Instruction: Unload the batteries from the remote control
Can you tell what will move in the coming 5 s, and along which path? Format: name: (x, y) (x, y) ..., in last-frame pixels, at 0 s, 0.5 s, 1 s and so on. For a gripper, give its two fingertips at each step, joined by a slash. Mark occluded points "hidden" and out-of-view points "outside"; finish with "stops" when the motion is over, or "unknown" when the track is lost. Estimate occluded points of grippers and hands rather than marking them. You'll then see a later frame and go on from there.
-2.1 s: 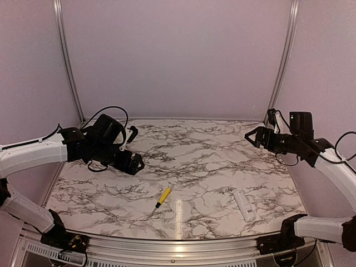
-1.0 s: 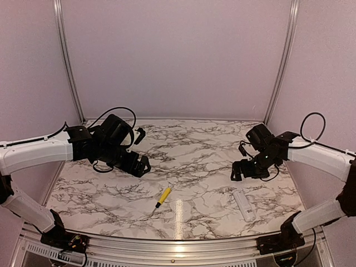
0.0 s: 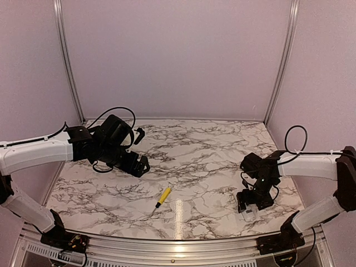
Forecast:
white remote control: (244, 206) (243, 206) (242, 205) (241, 205) (230, 190) (219, 166) (209, 147) (201, 143) (201, 140) (200, 140) (195, 140)
robot's left gripper: (129, 161)/(149, 169) (129, 160)/(149, 168) (128, 160)/(147, 167) (128, 161)/(148, 168) (137, 154)/(156, 160) (150, 147)/(168, 148) (173, 134)/(189, 130) (185, 134)/(198, 130) (187, 134)/(198, 129) (195, 129)/(200, 124) (195, 128)/(198, 126)
robot's right gripper: (239, 211)/(258, 209) (239, 211)/(256, 209) (236, 213)/(248, 210) (237, 213)/(247, 210) (227, 198)/(236, 195) (213, 170)/(222, 168) (204, 155)/(214, 153) (197, 152)/(206, 149) (195, 150)/(204, 148) stops

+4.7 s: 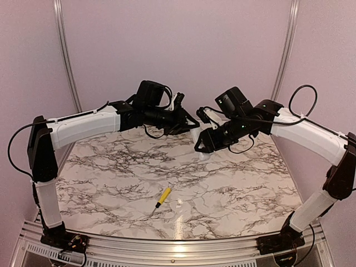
white remote control: (200, 140) (191, 140) (179, 127) (166, 110) (162, 99) (168, 100) (175, 102) (180, 103) (182, 104) (184, 105) (185, 105)
robot's left gripper: (196, 128)/(198, 126) (192, 127)/(195, 125) (164, 107)/(167, 104) (156, 98)/(159, 95) (148, 90)/(149, 87) (153, 91)/(153, 87) (161, 95)/(161, 91) (165, 97)/(164, 93) (168, 97)/(167, 93) (171, 98)/(170, 94) (171, 98)/(170, 94)
robot's right gripper: (195, 149)/(204, 147) (190, 146)/(207, 142) (196, 132)/(215, 135) (202, 123)/(218, 133) (198, 102)/(207, 117) (188, 94)/(193, 109) (190, 89)/(192, 103) (188, 95)/(189, 107) (188, 98)/(189, 107) (187, 101)/(188, 108) (187, 103)/(187, 107)

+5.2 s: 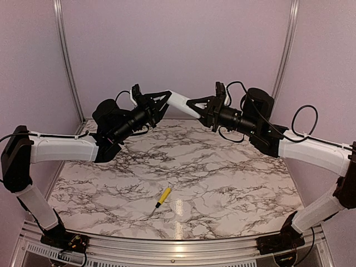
white remote control: (185, 105) (185, 109) (183, 111) (185, 119) (188, 129) (189, 135) (188, 143) (187, 148) stops
white battery cover: (177, 99) (177, 103) (175, 105) (177, 114) (179, 125) (180, 132) (179, 141) (178, 147) (180, 150) (179, 149) (178, 148)
robot's left gripper: (171, 98)/(170, 94) (172, 109)/(170, 96) (156, 119)/(158, 100) (127, 137)/(139, 121) (114, 166)/(130, 152) (114, 178)/(132, 165) (111, 174)/(130, 161) (129, 154)/(148, 145) (154, 146)/(167, 140) (165, 149)/(175, 144) (166, 146)/(175, 142)
robot's right gripper: (187, 103)/(188, 107) (188, 107)/(189, 111) (188, 109)/(189, 113) (189, 113)/(190, 117) (193, 127)/(195, 130) (195, 133)/(197, 136) (191, 141)/(193, 144) (191, 147)/(193, 150) (192, 149)/(194, 151) (191, 145)/(193, 148) (190, 146)/(192, 148)

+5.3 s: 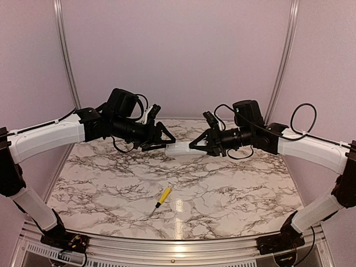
robot's left gripper: (165, 146)/(175, 141) (166, 146)/(175, 141) (164, 148)/(173, 143) (164, 148)/(173, 143) (164, 148)/(173, 144) (164, 148)/(169, 146) (164, 149)/(165, 148) (164, 149)/(164, 149) (164, 150)/(166, 148) stops

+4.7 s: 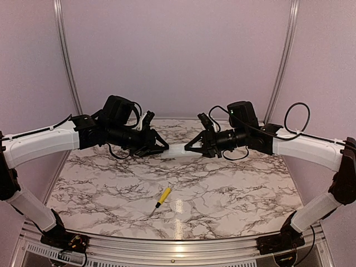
white remote control: (182, 151) (182, 151) (183, 152) (185, 155) (187, 156) (188, 159) (191, 163) stops
white battery cover: (173, 149) (173, 150) (173, 151) (175, 153) (176, 154) (179, 157) (181, 160) (183, 162) (182, 152) stops
robot's left gripper: (163, 151)/(168, 148) (163, 152)/(168, 149) (163, 152)/(168, 150) (165, 155)/(170, 153) (167, 155)/(172, 153) (170, 157)/(174, 155) (173, 161)/(177, 159) (174, 166)/(178, 164) (178, 168)/(181, 167) (178, 169)/(182, 167) (165, 165)/(178, 162)
robot's right gripper: (185, 148)/(187, 151) (185, 149)/(187, 151) (185, 150)/(188, 152) (187, 152)/(190, 154) (189, 152)/(192, 154) (191, 156)/(193, 158) (192, 160)/(195, 161) (194, 159)/(197, 160) (193, 157)/(196, 159) (192, 159)/(195, 160) (193, 161)/(196, 163)

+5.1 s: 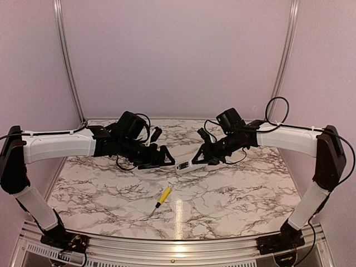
white remote control: (191, 166) (192, 174) (187, 181) (178, 188) (174, 185) (172, 184) (172, 184) (174, 182) (171, 181) (164, 174) (155, 160)
robot's left gripper: (159, 166)/(174, 163) (143, 170)/(160, 171) (137, 168)/(152, 173) (151, 164)/(160, 176) (163, 170)/(171, 188) (160, 165)/(170, 184) (167, 174)/(173, 194) (168, 181)/(172, 194) (169, 180)/(173, 191) (157, 182)/(165, 189) (148, 171)/(159, 171)
robot's right gripper: (193, 162)/(196, 163) (195, 173)/(198, 174) (193, 180)/(195, 181) (183, 185)/(184, 185) (176, 180)/(178, 181) (174, 180)/(175, 181) (173, 180)/(175, 181) (174, 179)/(175, 181) (176, 178)/(178, 180) (196, 153)/(202, 158) (207, 153)/(216, 158)

